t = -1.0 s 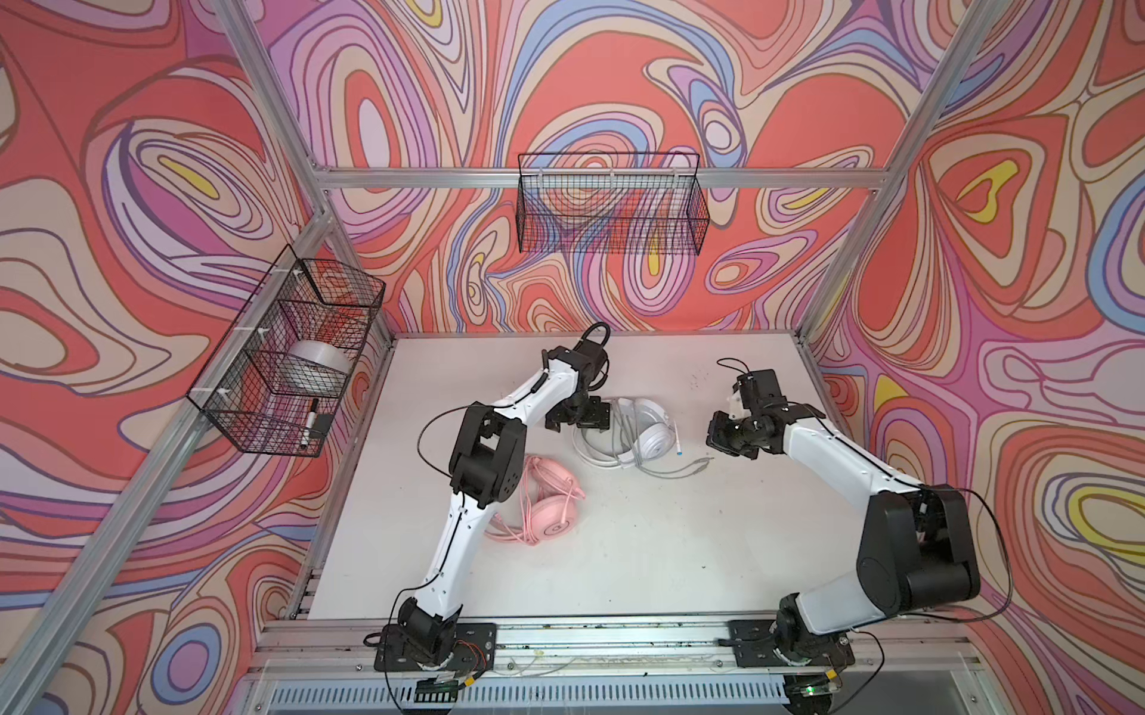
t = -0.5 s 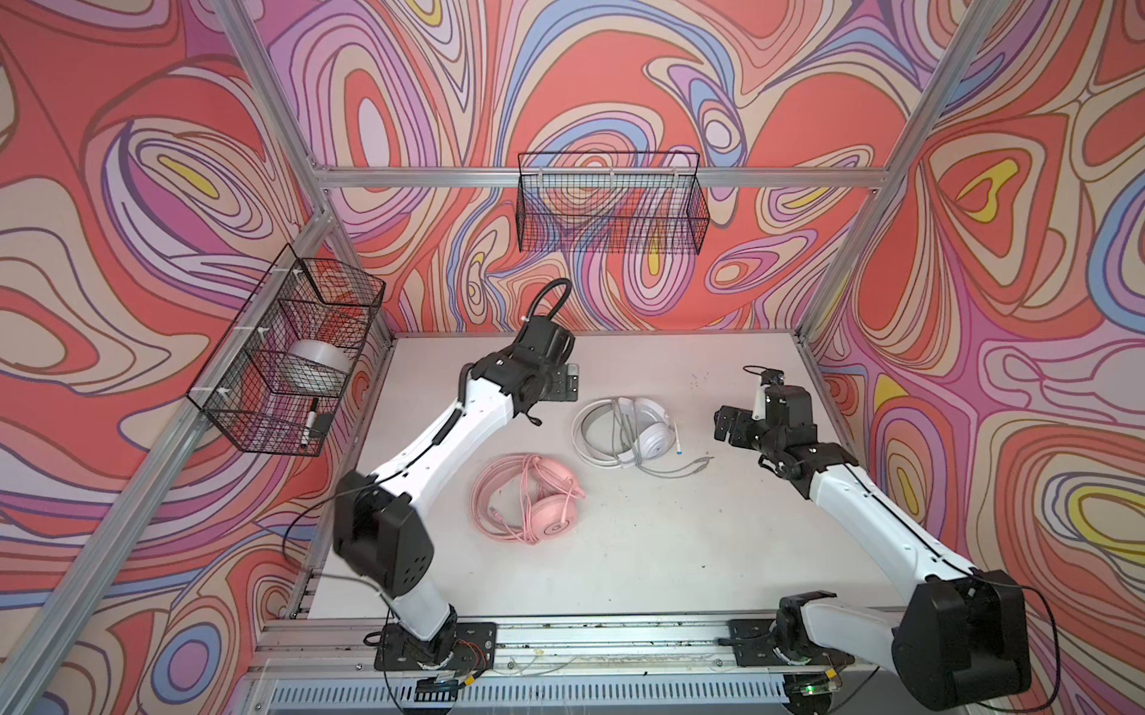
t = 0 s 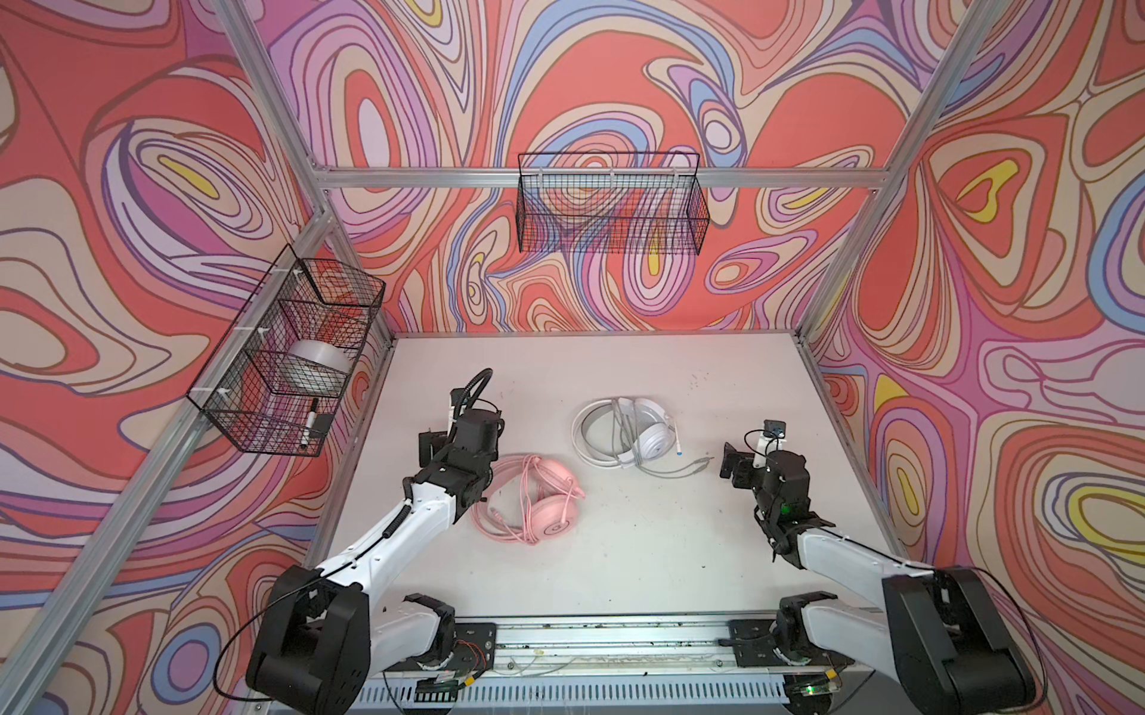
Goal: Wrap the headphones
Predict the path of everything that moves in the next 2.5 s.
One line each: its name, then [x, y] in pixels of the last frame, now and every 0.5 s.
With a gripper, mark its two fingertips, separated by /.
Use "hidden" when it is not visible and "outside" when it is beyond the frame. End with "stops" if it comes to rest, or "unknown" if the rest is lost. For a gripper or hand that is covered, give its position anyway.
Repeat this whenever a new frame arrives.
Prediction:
robot's left gripper: [430, 435]/[478, 431] [420, 456]/[465, 448] [417, 445]/[461, 435] [431, 440]/[475, 435] stops
robot's right gripper: [727, 445]/[772, 449] [719, 421]/[762, 422] [717, 414]/[759, 415] stops

